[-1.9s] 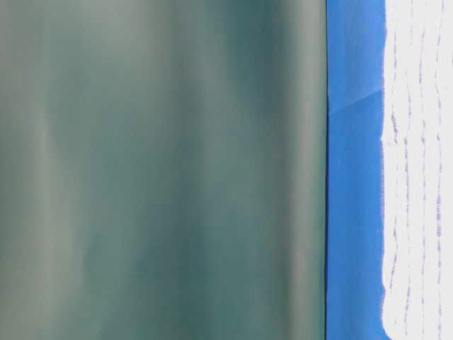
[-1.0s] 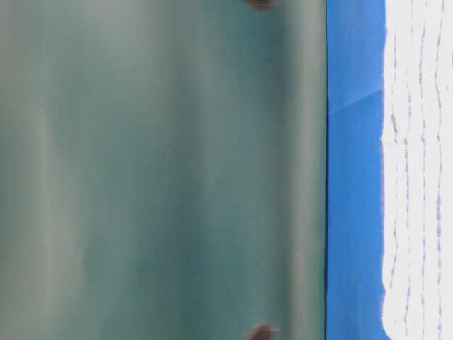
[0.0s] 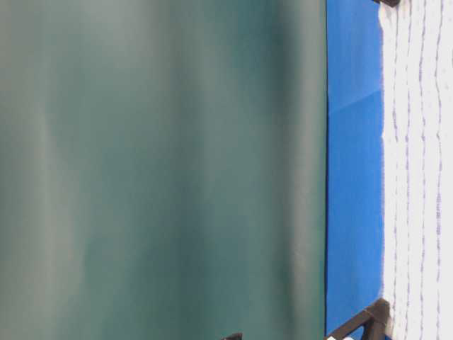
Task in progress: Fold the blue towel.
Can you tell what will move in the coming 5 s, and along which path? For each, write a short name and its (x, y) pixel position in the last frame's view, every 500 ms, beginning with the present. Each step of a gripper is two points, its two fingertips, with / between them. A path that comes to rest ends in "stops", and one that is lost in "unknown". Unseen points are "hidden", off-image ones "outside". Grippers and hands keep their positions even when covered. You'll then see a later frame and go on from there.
white towel with blue stripes: (418, 169) (416, 169) (408, 169) (399, 170) (400, 171) (416, 191) (446, 237) (449, 185) (450, 174) stops
left gripper: (384, 301)/(387, 305) (379, 306)/(382, 309) (356, 307)/(360, 311) (333, 308)/(338, 312) outside outside outside outside (368, 328)/(374, 334) (407, 326)/(412, 333) (444, 332)/(447, 336)

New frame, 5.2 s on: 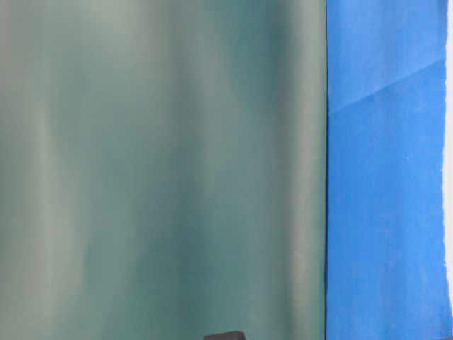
white towel with blue stripes: (449, 170) (438, 184) (406, 161) (393, 118) (382, 73) (365, 41) (372, 34) (387, 73) (402, 113) (403, 125) (403, 145)
left gripper: (450, 338)/(452, 339) (427, 334)/(431, 337) (381, 325)/(387, 331) (342, 182)/(348, 189) (311, 40)/(319, 47) outside (311, 0)/(319, 3) (369, 54)/(379, 59) (428, 109)/(439, 116) (445, 152)/(452, 159) (450, 212)/(452, 219)
right gripper: outside outside (326, 13)/(333, 7) (290, 65)/(295, 60) (253, 117)/(256, 113) outside (276, 71)/(280, 67) (295, 114)/(299, 110) (314, 158)/(318, 154) (324, 170)/(329, 166) (326, 176)/(331, 171)

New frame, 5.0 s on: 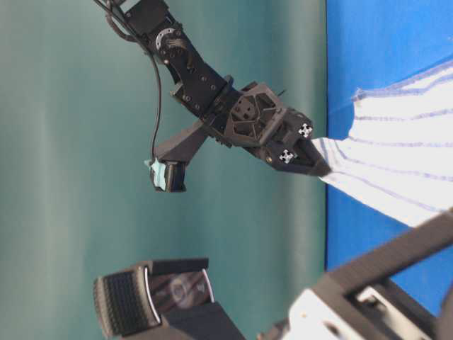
white towel with blue stripes: (403, 145) (406, 150) (406, 150) (406, 150) (406, 150) (406, 150) (406, 150) (403, 149) (396, 147) (388, 145) (382, 144)
left gripper: (450, 212)/(452, 220) (418, 199)/(430, 209) (293, 211)/(301, 217) (249, 210)/(256, 215) (250, 207)/(256, 211) (299, 197)/(305, 201) (347, 185)/(351, 188) (354, 178)/(358, 182) (339, 181)/(344, 185) (325, 184)/(329, 188) (313, 182)/(319, 186)
right gripper: (326, 176)/(331, 171) (309, 182)/(314, 176) (268, 133)/(274, 127) (251, 65)/(258, 58) (265, 84)/(270, 79) (311, 112)/(316, 107) (354, 117)/(358, 113) (362, 115)/(367, 110) (349, 114)/(353, 109) (335, 113)/(339, 108) (320, 109)/(325, 104)

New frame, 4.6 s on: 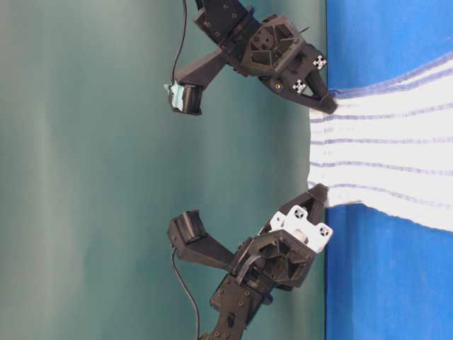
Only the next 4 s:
white towel with blue stripes: (386, 144) (380, 144) (380, 143) (399, 136) (425, 131) (430, 141) (430, 145) stops
left gripper: (321, 185)/(326, 188) (311, 181)/(316, 185) (322, 187)/(328, 192) (378, 205)/(387, 212) (435, 213)/(442, 222) (447, 215)/(452, 251) (367, 242)/(400, 276) (245, 322)/(251, 329) outside
right gripper: (332, 113)/(336, 108) (317, 109)/(322, 103) (323, 96)/(330, 89) (376, 77)/(384, 68) (429, 70)/(437, 59) (435, 65)/(451, 34) (380, 58)/(419, 17) (239, 12)/(250, 3) outside

